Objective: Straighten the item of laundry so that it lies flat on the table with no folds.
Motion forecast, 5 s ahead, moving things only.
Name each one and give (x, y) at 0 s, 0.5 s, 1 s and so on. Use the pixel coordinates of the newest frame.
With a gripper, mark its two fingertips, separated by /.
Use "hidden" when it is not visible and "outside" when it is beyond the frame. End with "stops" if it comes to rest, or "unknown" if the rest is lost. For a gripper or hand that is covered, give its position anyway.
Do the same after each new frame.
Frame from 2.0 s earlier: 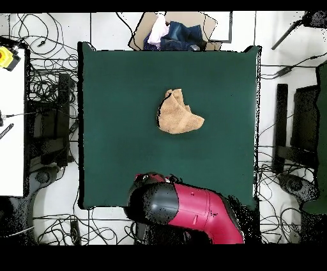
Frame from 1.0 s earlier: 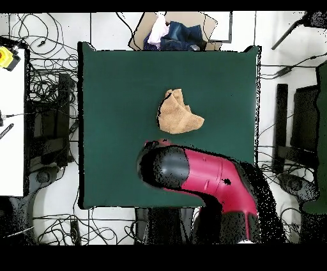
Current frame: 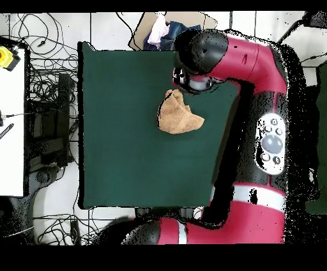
gripper: (187, 85)/(198, 86) (195, 67)/(206, 68) (194, 64)/(204, 65) (195, 55)/(206, 56) (196, 54)/(207, 54) (193, 63)/(204, 64) (188, 79)/(199, 80) (187, 87)/(198, 88) (194, 88)/(204, 89) (198, 80)/(209, 81) (196, 82)/(205, 83)

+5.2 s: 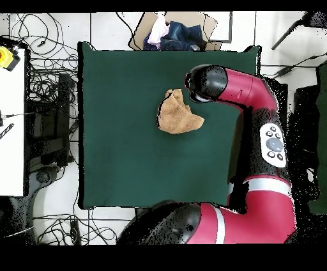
gripper: (195, 81)/(205, 82) (194, 79)/(204, 80) (191, 77)/(200, 78) (188, 84)/(197, 85) (186, 90)/(197, 91) (195, 91)/(205, 92) (201, 93)/(211, 94) (200, 93)/(211, 94) (200, 90)/(210, 91) (201, 83)/(211, 83) (206, 73)/(216, 74)

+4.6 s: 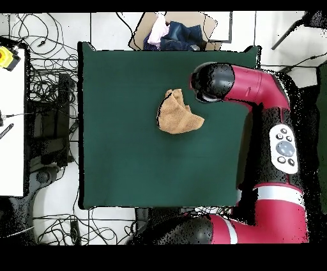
gripper: (204, 79)/(214, 80) (206, 70)/(216, 71) (205, 69)/(215, 70) (203, 71)/(214, 71) (199, 78)/(210, 78) (199, 78)/(210, 79) (200, 79)/(211, 79) (200, 78)/(211, 79) (199, 77)/(210, 78) (202, 78)/(213, 78) (196, 86)/(207, 87)

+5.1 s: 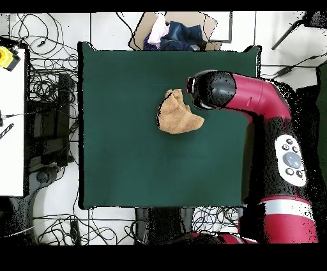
gripper: (196, 86)/(207, 87) (181, 111)/(192, 111) (183, 108)/(194, 108) (183, 106)/(194, 107) (184, 102)/(194, 102) (186, 98)/(196, 98) (188, 94)/(198, 94) (189, 89)/(199, 89) (191, 82)/(201, 83) (191, 79)/(201, 79) (189, 88)/(199, 88)

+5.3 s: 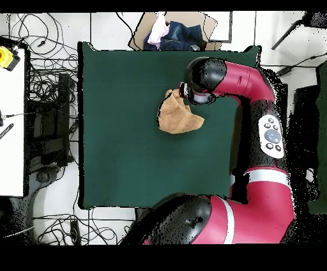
gripper: (187, 98)/(197, 98) (188, 103)/(198, 104) (190, 96)/(200, 97) (192, 90)/(201, 91) (194, 84)/(204, 85) (197, 80)/(207, 81) (194, 82)/(204, 83) (195, 86)/(205, 86) (197, 95)/(207, 96) (194, 103)/(204, 103) (194, 103)/(204, 104)

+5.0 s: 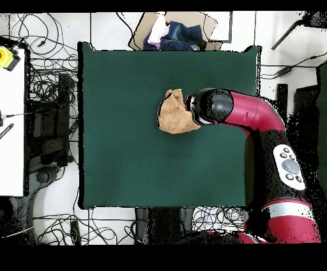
gripper: (193, 103)/(203, 104) (197, 98)/(208, 99) (202, 94)/(212, 95) (199, 100)/(209, 101) (193, 111)/(203, 112) (193, 115)/(203, 115) (194, 116)/(204, 116) (194, 115)/(204, 116) (194, 110)/(204, 110) (191, 111)/(201, 111) (191, 111)/(201, 112)

